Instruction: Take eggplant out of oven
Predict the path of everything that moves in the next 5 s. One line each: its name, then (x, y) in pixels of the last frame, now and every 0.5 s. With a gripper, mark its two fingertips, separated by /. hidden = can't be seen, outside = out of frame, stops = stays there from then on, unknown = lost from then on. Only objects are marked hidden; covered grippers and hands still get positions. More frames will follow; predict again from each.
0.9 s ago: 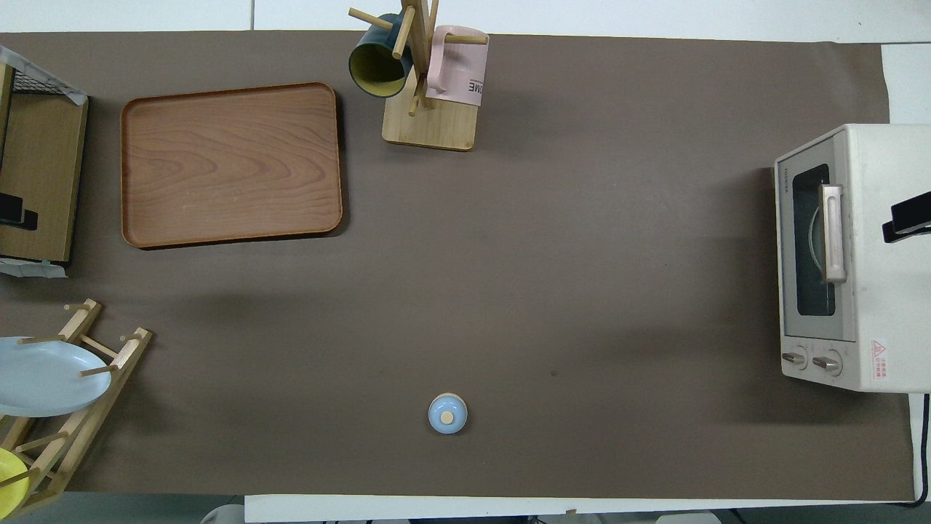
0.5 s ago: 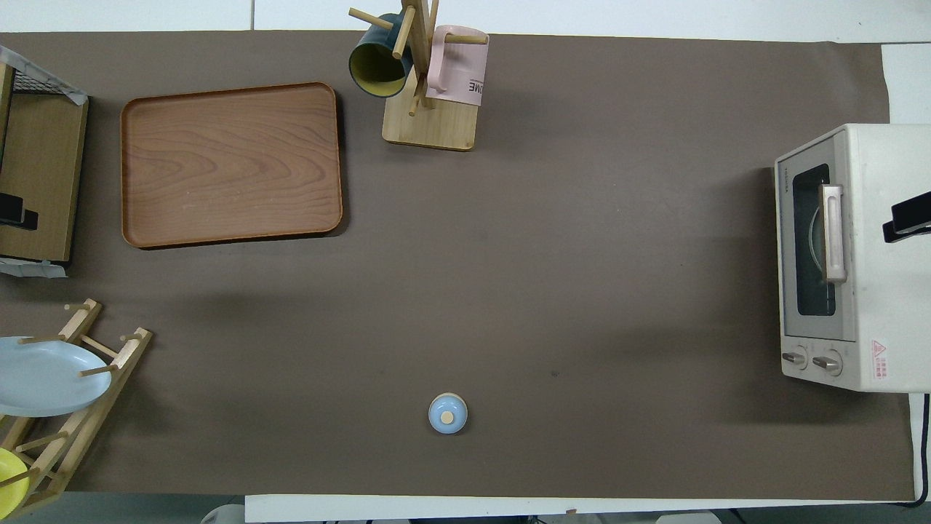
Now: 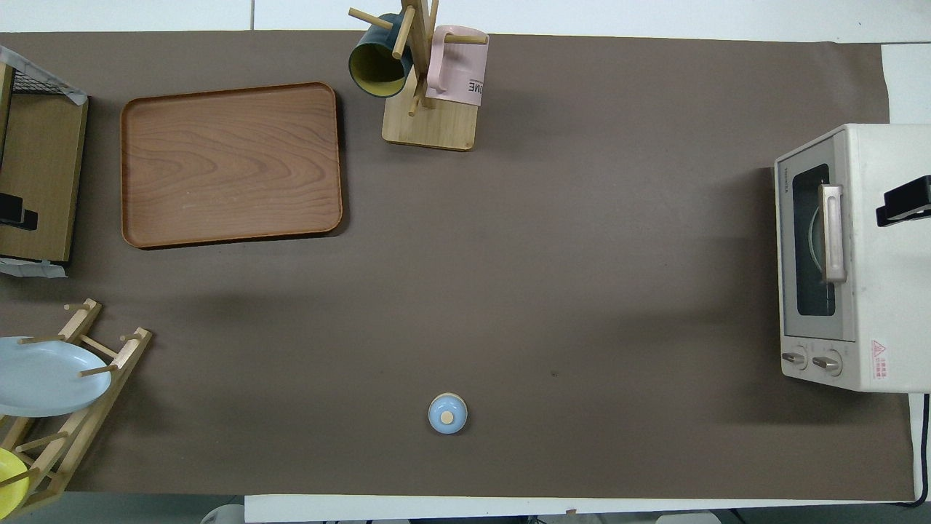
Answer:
toaster oven door: (815, 237) (815, 237) (808, 237) (780, 238) (750, 242) (734, 247) stops
pale green plate: (864, 239) (864, 239) (864, 239) hidden hidden (810, 240) (807, 240) (807, 240) (807, 240) hidden (624, 242)
dark purple eggplant: hidden hidden hidden hidden hidden (822, 240) (819, 240) (819, 240) (819, 240) hidden (643, 249)
robot's right gripper: outside/(879, 218) (830, 215)/(829, 216) (836, 228)/(835, 228) (789, 225)/(789, 225) (697, 220)/(697, 220) (672, 213)/(672, 213) (677, 206)/(660, 206) (776, 237)/(742, 230) (758, 245)/(737, 241) (720, 240)/(717, 240) (535, 233)/(534, 233)

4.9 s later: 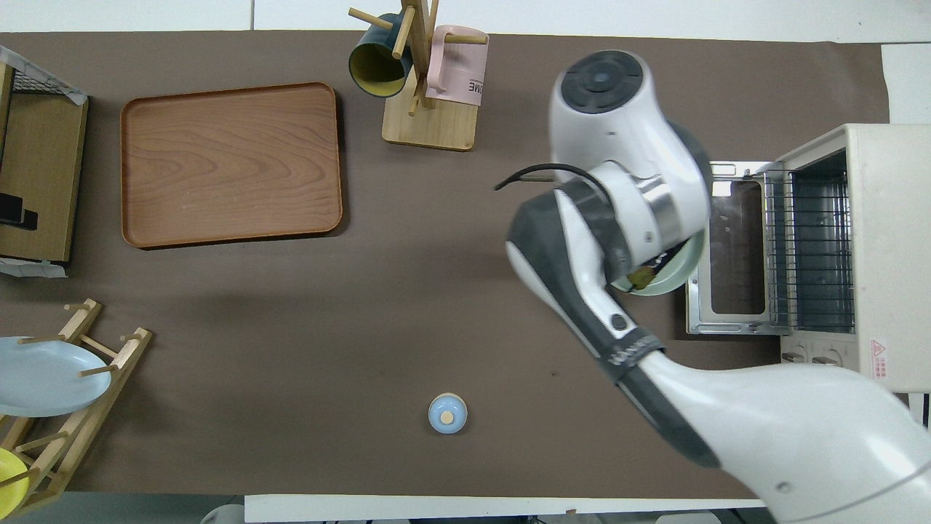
toaster oven door: (733, 247) (733, 247) (733, 247) (733, 247) (733, 247) (734, 246) (765, 239) (811, 237) stops
pale green plate: (647, 239) (532, 256) (444, 269) stops
dark purple eggplant: (666, 245) (551, 266) (463, 282) (463, 282) hidden hidden hidden (463, 282) (394, 259) (311, 227) (209, 168)
robot's left gripper: (26, 221)/outside (4, 225)/outside (68, 250)/(1, 256) (366, 276)/(307, 283) (493, 280)/(440, 280) (498, 259)/(449, 260) (485, 252)/(442, 253) (460, 257)/(435, 259) (405, 242)/(380, 246) (269, 175)/(243, 176) (224, 143)/(194, 143)
robot's right gripper: (584, 230)/(582, 230) (409, 263)/(408, 263) (425, 219)/(401, 211) (619, 206)/(613, 205) (672, 255)/(671, 254) (677, 258)/(677, 258) (726, 250)/(725, 251) (872, 232)/(829, 234) outside/(904, 217) outside/(882, 216) outside/(881, 219)

